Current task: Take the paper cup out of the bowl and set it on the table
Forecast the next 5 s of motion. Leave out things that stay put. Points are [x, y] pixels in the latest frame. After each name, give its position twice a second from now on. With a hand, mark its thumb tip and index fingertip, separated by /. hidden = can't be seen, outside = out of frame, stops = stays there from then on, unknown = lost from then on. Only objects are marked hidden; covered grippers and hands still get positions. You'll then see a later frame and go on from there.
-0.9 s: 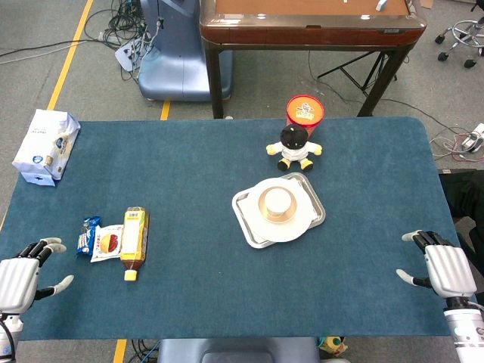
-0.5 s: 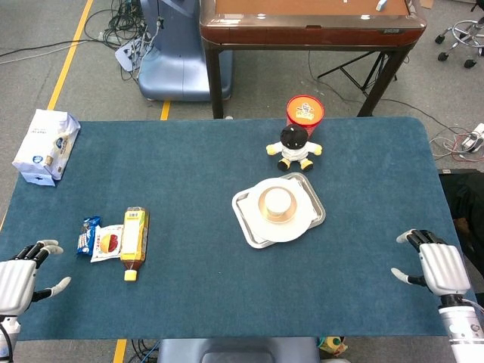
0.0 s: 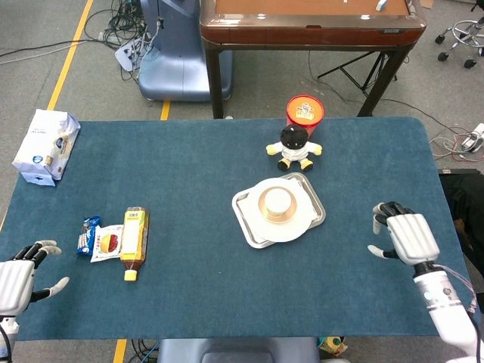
white paper cup: [278, 202] [278, 202] [278, 202] [278, 202] [278, 202] [278, 202] [278, 202] [281, 201] [281, 201] [271, 212] [261, 233]
left robot hand: [67, 279]/[60, 252] [61, 280]/[52, 252] [55, 280]/[45, 253] [53, 280]/[42, 253] stops
right robot hand: [369, 247]/[376, 231] [330, 227]/[334, 214] [300, 214]/[301, 202] [293, 215]/[292, 201] [290, 215]/[287, 201] [284, 217]/[280, 203] [281, 216]/[277, 204] [281, 214]/[277, 206] [278, 214]/[274, 207] [267, 225]/[261, 217] [256, 246]/[248, 237]

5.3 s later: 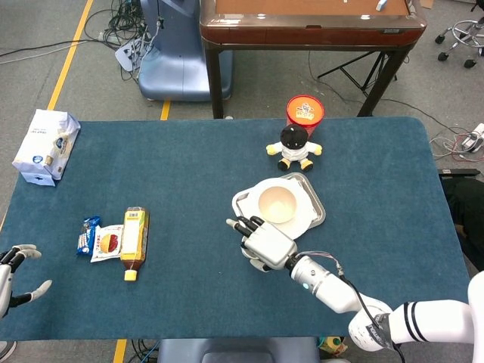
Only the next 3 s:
right robot hand: [252, 262]/[244, 253] [255, 274]/[248, 265] [260, 279]/[252, 265] [270, 265]/[259, 245] [314, 245]/[308, 224] [368, 249]/[371, 229] [409, 261]/[418, 241]

